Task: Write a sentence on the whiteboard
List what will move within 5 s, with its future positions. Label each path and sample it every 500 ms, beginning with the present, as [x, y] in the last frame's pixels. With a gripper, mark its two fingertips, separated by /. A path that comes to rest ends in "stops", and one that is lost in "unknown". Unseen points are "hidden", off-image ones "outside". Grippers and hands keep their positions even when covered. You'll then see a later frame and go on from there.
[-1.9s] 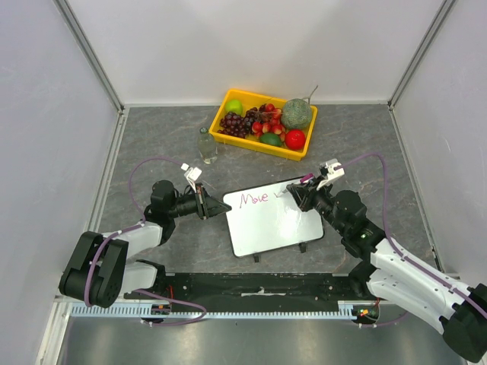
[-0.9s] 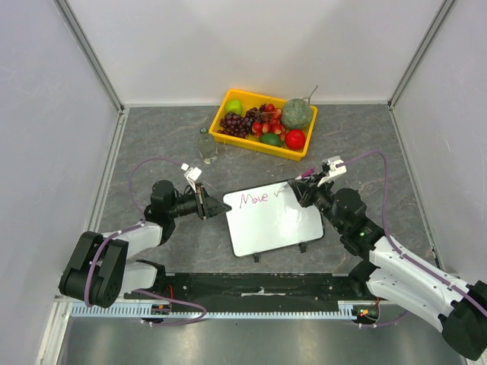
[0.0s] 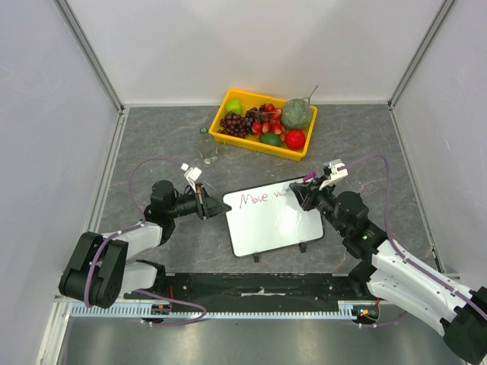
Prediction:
robot's right gripper: [292, 183]/[294, 183] [293, 183]/[295, 183] [295, 181]/[296, 181] [294, 178]/[296, 177] [296, 176]/[298, 176] [296, 179]/[298, 178] [298, 183]/[300, 182] [298, 180]/[300, 179] [296, 177]/[298, 176] [300, 175]/[302, 174] [299, 180]/[301, 179]

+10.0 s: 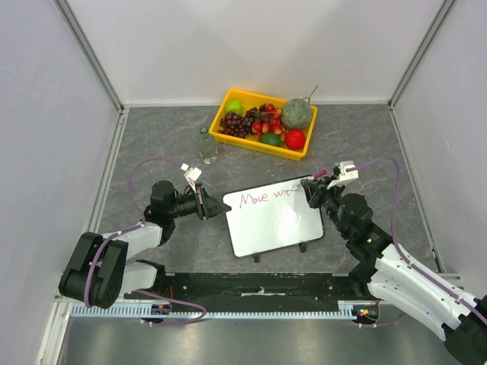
white marker with magenta cap: [309, 180] [309, 184] [309, 182] [310, 180] [312, 180] [313, 180] [314, 183] [310, 185] [292, 191] [275, 196] [274, 198]
robot's right gripper: [304, 179]/[306, 179] [303, 184]/[305, 183] [304, 182]/[305, 181] [305, 180]/[307, 179] [307, 178]/[309, 177] [308, 179]/[310, 179] [309, 182]/[311, 182] [304, 184]/[306, 183] [291, 191]/[293, 190] [268, 195]/[270, 194] [269, 187]/[271, 185]

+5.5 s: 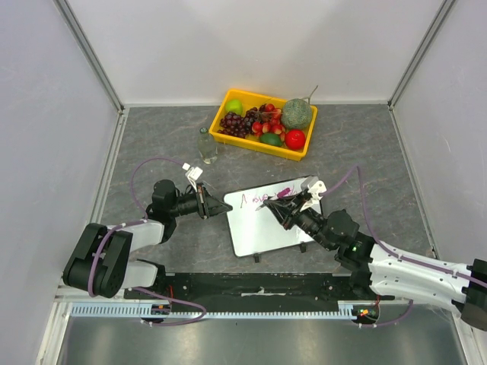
white marker with magenta cap: [272, 200] [272, 202] [277, 200] [279, 199] [278, 200] [271, 200] [269, 201] [266, 200] [266, 198] [268, 193] [267, 191]
robot's left gripper: [231, 207]/[231, 207] [228, 215]/[231, 218] [238, 225]/[239, 227] [242, 224]/[242, 224] [245, 217]/[245, 217] [240, 217]/[243, 219] [233, 212]/[240, 215] [226, 194]/[234, 203] [252, 204]/[256, 212] [259, 212]/[259, 212] [255, 212]/[255, 212]
robot's right gripper: [266, 199]/[267, 198] [265, 202]/[266, 200] [270, 198]/[272, 197] [273, 198]/[275, 197] [272, 199]/[274, 197] [265, 199]/[266, 198] [263, 200]/[265, 199] [259, 200]/[260, 198] [256, 201]/[257, 199] [258, 199]/[260, 198] [262, 201]/[276, 180]

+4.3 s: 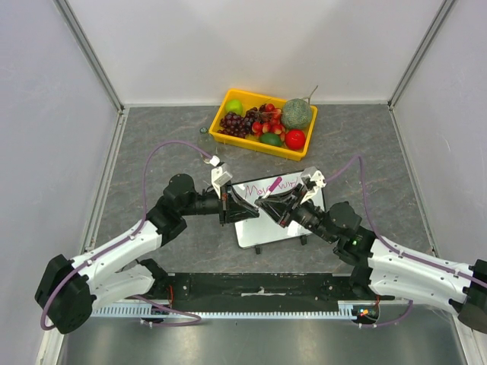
white marker with magenta cap: [268, 193] [267, 192] [266, 196] [267, 200] [266, 200] [277, 197] [278, 194] [274, 197] stops
robot's left gripper: [258, 212]/[258, 212] [256, 212]/[256, 212] [253, 217]/[253, 217] [253, 222]/[253, 222] [253, 219]/[253, 224] [230, 202]/[242, 209] [229, 204]/[237, 206] [240, 206]/[242, 207] stops
robot's right gripper: [257, 199]/[258, 198] [260, 201]/[275, 182] [256, 218]/[258, 200] [252, 215]/[252, 208] [251, 211]/[251, 211] [269, 199]/[269, 199] [273, 195]/[273, 195] [269, 193]/[269, 193] stops

